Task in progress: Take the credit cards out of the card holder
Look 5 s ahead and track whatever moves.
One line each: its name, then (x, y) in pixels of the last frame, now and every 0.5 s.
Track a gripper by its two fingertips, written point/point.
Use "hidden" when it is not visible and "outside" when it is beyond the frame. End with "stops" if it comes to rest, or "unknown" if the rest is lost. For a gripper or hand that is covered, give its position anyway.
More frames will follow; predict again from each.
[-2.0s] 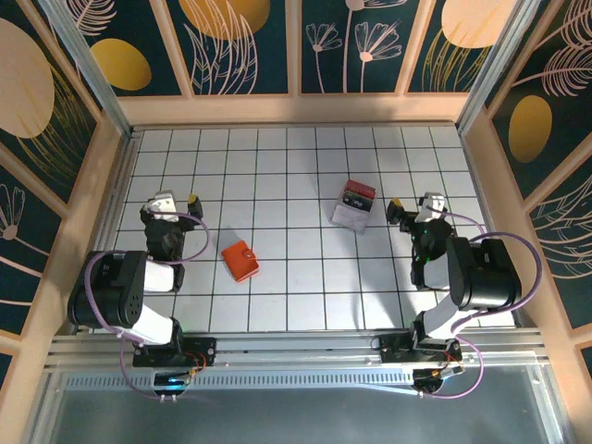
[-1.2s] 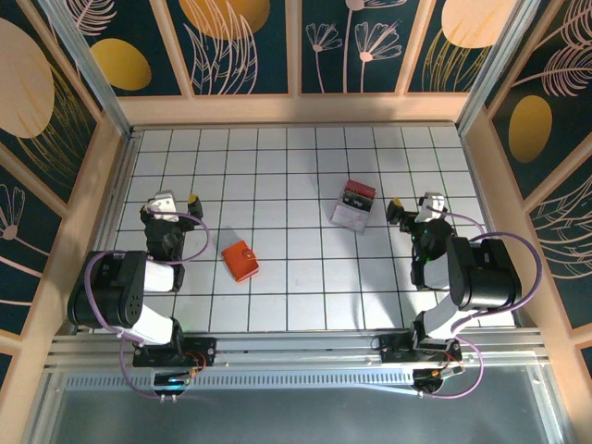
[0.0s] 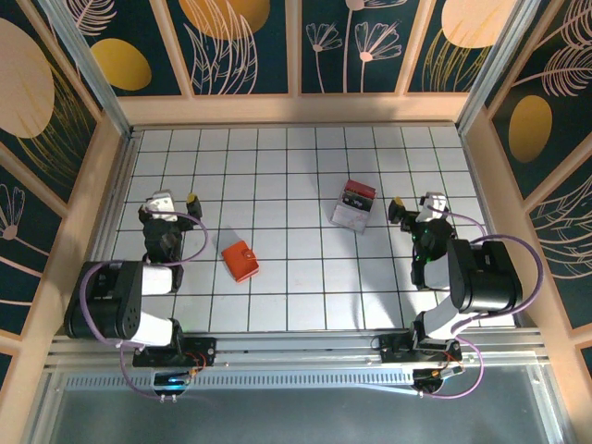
red card holder wallet: (240, 261) (240, 261) (240, 261) (240, 261) (240, 261) (240, 261) (252, 262) (255, 263) (257, 263) stops
robot's left gripper: (155, 201)/(188, 195) (130, 198)/(160, 180) (175, 212)/(202, 197) (214, 249)/(237, 236) (221, 261)/(243, 249) (223, 259)/(245, 250) (240, 251)/(257, 245) (241, 256)/(256, 251) (243, 261)/(252, 258) (247, 263)/(253, 261) (248, 263)/(252, 262)
robot's right gripper: (399, 198)/(430, 202) (413, 183)/(446, 190) (405, 179)/(435, 191) (385, 195)/(410, 210) (367, 201)/(390, 213) (348, 196)/(369, 206) (339, 192)/(360, 201) (348, 195)/(371, 205) (294, 239)/(312, 246) (270, 257)/(281, 261) (267, 260)/(278, 264)

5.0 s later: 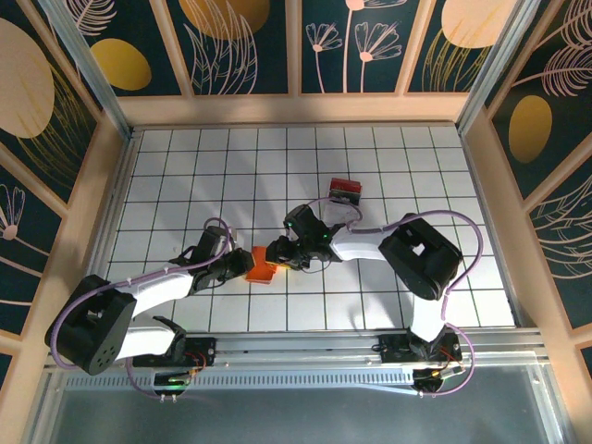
red card holder wallet: (262, 265) (261, 264) (261, 264) (263, 264) (264, 259) (266, 254) (266, 244) (265, 238) (265, 216) (266, 193) (276, 191)
robot's left gripper: (248, 263)/(252, 262) (249, 263)/(251, 262) (249, 262)/(250, 262) (250, 262)/(251, 262) (249, 263)/(252, 261) (242, 256)/(260, 249) (250, 252)/(264, 246) (260, 242)/(261, 241) (259, 220)/(261, 220) (261, 197)/(262, 197) (269, 194)/(271, 194)
robot's right gripper: (267, 260)/(278, 264) (266, 261)/(276, 264) (266, 259)/(279, 261) (267, 252)/(280, 254) (272, 250)/(272, 250) (274, 244)/(274, 244) (276, 231)/(276, 231) (276, 226)/(276, 226) (289, 202)/(298, 205) (297, 193)/(309, 196) (282, 192)/(293, 194)

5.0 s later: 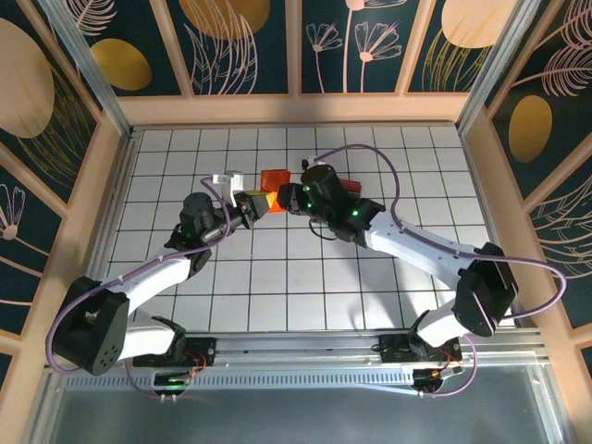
robot's right gripper: (282, 192)/(293, 194) (278, 192)/(290, 193) (283, 194)/(287, 194) (294, 197)/(296, 197) (313, 187)/(325, 191) (308, 188)/(329, 188) (290, 193)/(311, 191) (319, 192)/(329, 192) (312, 200)/(327, 192) (287, 203)/(298, 195) (303, 188)/(308, 184)

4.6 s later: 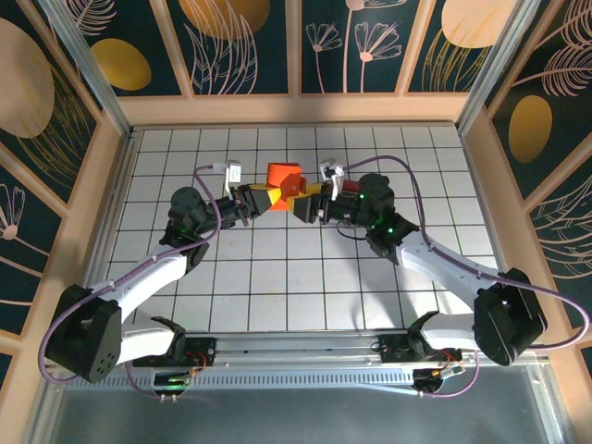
robot's left gripper: (278, 190)/(279, 190) (278, 192)/(279, 193) (278, 193)/(278, 194) (278, 192)/(278, 194) (280, 193)/(280, 194) (282, 191)/(282, 195) (282, 186)/(286, 197) (276, 180)/(286, 190) stops
robot's right gripper: (289, 200)/(298, 192) (303, 188)/(307, 183) (300, 191)/(303, 186) (295, 197)/(296, 193) (295, 199)/(296, 195) (299, 196)/(299, 196) (297, 194)/(297, 194) stops

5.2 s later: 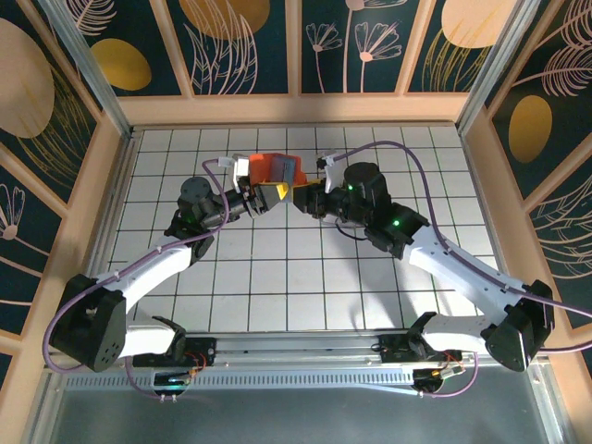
red card holder wallet: (277, 178) (275, 174) (277, 179) (278, 181) (277, 181) (277, 180) (276, 180) (276, 180) (278, 180) (283, 182) (288, 183)
robot's right gripper: (292, 191)/(300, 187) (288, 186)/(300, 180) (289, 180)/(298, 175) (292, 180)/(297, 177) (292, 181)/(294, 179) (292, 183)/(294, 180) (292, 184)/(294, 180) (294, 180)/(294, 179) (294, 181)/(295, 180) (303, 180)/(303, 180) (307, 181)/(308, 180)

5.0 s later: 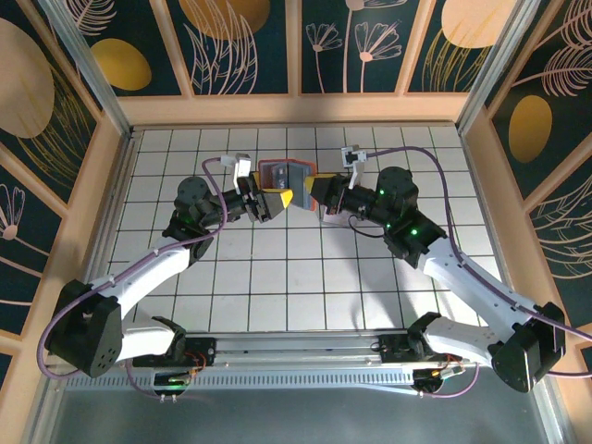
robot's left gripper: (280, 178)/(291, 192) (285, 185)/(291, 191) (290, 186)/(290, 187) (294, 189)/(295, 190) stops

